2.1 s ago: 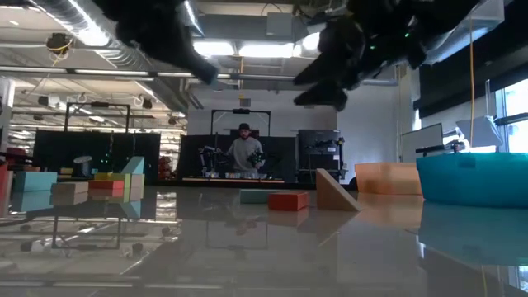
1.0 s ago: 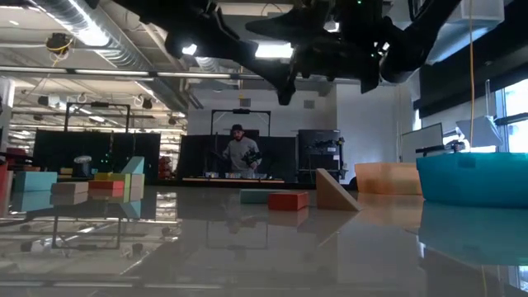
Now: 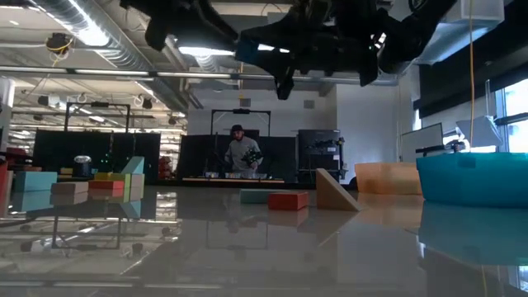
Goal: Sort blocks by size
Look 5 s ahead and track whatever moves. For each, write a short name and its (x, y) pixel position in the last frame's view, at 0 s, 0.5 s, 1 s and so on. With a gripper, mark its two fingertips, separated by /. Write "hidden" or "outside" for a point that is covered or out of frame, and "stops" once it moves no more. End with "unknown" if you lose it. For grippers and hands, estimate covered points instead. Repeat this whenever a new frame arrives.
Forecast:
small blue block: (246, 50) (311, 91) (367, 132) hidden hidden hidden hidden hidden hidden hidden hidden
robot's left gripper: (236, 38)/(234, 48) (181, 87)/(177, 93) (176, 91)/(173, 97) (176, 92)/(173, 97) (151, 111)/(145, 112) (75, 132)/(78, 137) (38, 138)/(42, 144) (29, 147)/(17, 158) (27, 169)/(11, 176) (20, 159)/(11, 168) outside
robot's right gripper: (242, 35)/(239, 50) (290, 78)/(293, 84) (366, 138)/(372, 137) (376, 164)/(384, 163) (364, 132)/(378, 133) (339, 114)/(350, 119) (346, 131)/(356, 134) (339, 125)/(349, 129) stops

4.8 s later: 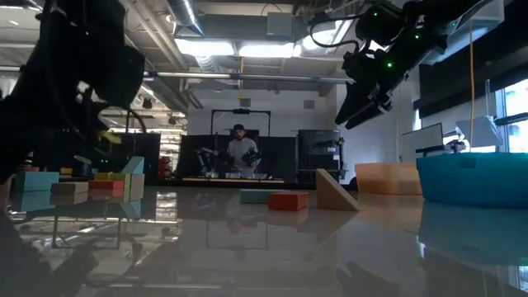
plain wooden block: (2, 184) hidden (79, 144) (147, 111) (219, 65) (251, 37) (259, 27) (261, 24) (274, 29) (332, 68) (377, 120)
robot's left gripper: (4, 170)/outside outside (17, 166)/(7, 171) (161, 109)/(158, 116) (241, 56)/(240, 64) (256, 39)/(256, 47) (271, 18)/(271, 26) (273, 18)/(273, 26) (244, 12)/(246, 26) (169, 43)/(170, 46) (159, 75)/(160, 81)
robot's right gripper: (337, 123)/(347, 128) (336, 122)/(346, 127) (336, 115)/(345, 123) (312, 77)/(313, 99) (276, 61)/(272, 90) (258, 29)/(253, 63) (257, 6)/(250, 41) (255, 10)/(251, 27) (264, 5)/(261, 19) (327, 66)/(331, 68) (370, 126)/(376, 125)

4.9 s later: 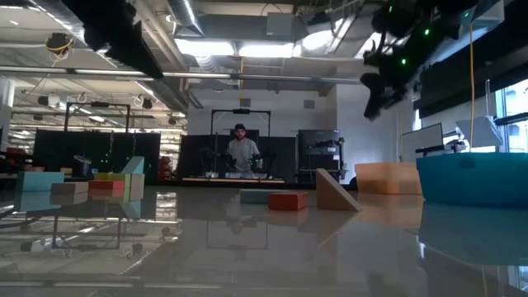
plain wooden block: (375, 113) (389, 146) hidden hidden hidden hidden hidden hidden hidden hidden hidden
robot's left gripper: (160, 71)/(162, 77) (156, 80)/(157, 87) (154, 84)/(154, 90) (111, 110)/(100, 104) outside outside outside outside outside (90, 83)/(80, 77) (196, 67)/(192, 60)
robot's right gripper: (367, 117)/(372, 116) (378, 150)/(385, 149) (378, 156)/(391, 154) (350, 137)/(362, 137) (334, 123)/(345, 125) (333, 122)/(344, 125) (333, 122)/(344, 125) (333, 122)/(344, 125) (334, 128)/(345, 130) (303, 70)/(303, 83) (298, 41)/(294, 58)

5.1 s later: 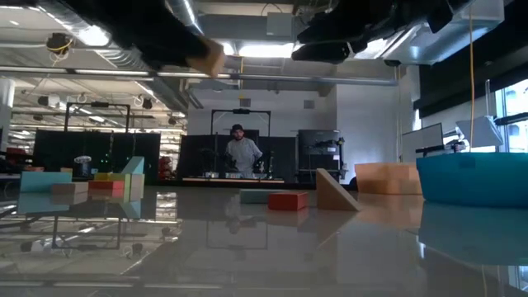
orange-tan wooden block: (206, 57) (229, 36) (239, 25) (239, 19) (243, 23) (308, 38) (366, 108) (384, 142) hidden hidden hidden
robot's left gripper: (211, 63)/(207, 54) (236, 44)/(234, 30) (240, 32)/(239, 16) (241, 29)/(240, 12) (238, 38)/(236, 9) (173, 91)/(175, 77) (166, 109)/(171, 100) (166, 112)/(171, 103) (166, 112)/(170, 104) (142, 118)/(144, 109) (59, 132)/(46, 116)
robot's right gripper: (299, 37)/(293, 55) (265, 52)/(260, 41) (242, 38)/(246, 11) (225, 33)/(228, 17) (230, 35)/(233, 25) (298, 47)/(301, 40) (362, 115)/(367, 111) (379, 151)/(386, 151) (378, 157)/(391, 155) (348, 131)/(358, 131) (336, 104)/(341, 107)

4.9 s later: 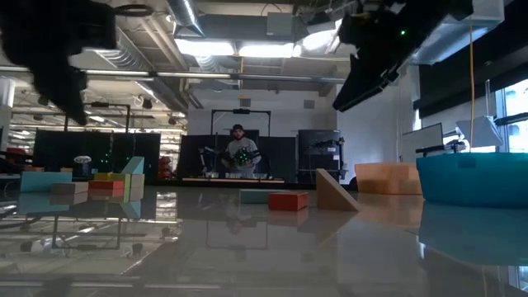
small green block: (120, 181) (120, 181) (120, 181) (120, 181) (120, 181) (120, 181) (139, 155) (176, 108) (212, 65) (240, 35) (246, 36)
teal triangular block: (134, 166) (134, 166) (134, 166) (134, 166) (134, 166) (135, 167) (144, 171) (157, 177) (167, 181) stops
robot's left gripper: (84, 124)/(77, 109) outside (48, 133)/(48, 136) (113, 137)/(123, 144) (121, 160)/(137, 164) (116, 177)/(134, 180) (126, 180)/(135, 182) (174, 138)/(180, 134) (221, 65)/(224, 54) (251, 39)/(252, 25) (256, 41)/(256, 26)
robot's right gripper: (335, 107)/(340, 110) (337, 104)/(341, 107) (333, 100)/(337, 104) (331, 122)/(335, 122) (324, 146)/(329, 140) (317, 141)/(322, 136) (314, 139)/(319, 133) (306, 131)/(309, 121) (259, 69)/(267, 65) (239, 40)/(252, 35) (241, 43)/(247, 38)

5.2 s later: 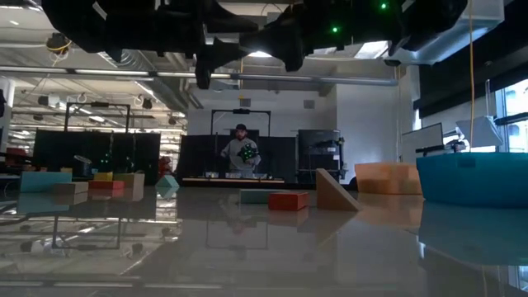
small green block: (248, 37) (284, 49) (320, 61) (361, 110) (382, 142) hidden hidden hidden hidden hidden hidden
robot's left gripper: (256, 45)/(257, 27) (244, 40)/(245, 17) (198, 93)/(204, 84) (193, 100)/(200, 92) (193, 101)/(200, 93) (192, 99)/(200, 92) (145, 137)/(160, 139) (131, 166)/(146, 171) (132, 175)/(146, 180) (146, 174)/(158, 177) (135, 165)/(149, 169)
robot's right gripper: (242, 43)/(247, 39) (255, 42)/(261, 39) (309, 62)/(313, 56) (359, 119)/(363, 115) (380, 145)/(388, 143) (366, 145)/(380, 146) (318, 105)/(325, 112) (318, 101)/(324, 108) (322, 105)/(327, 111) stops

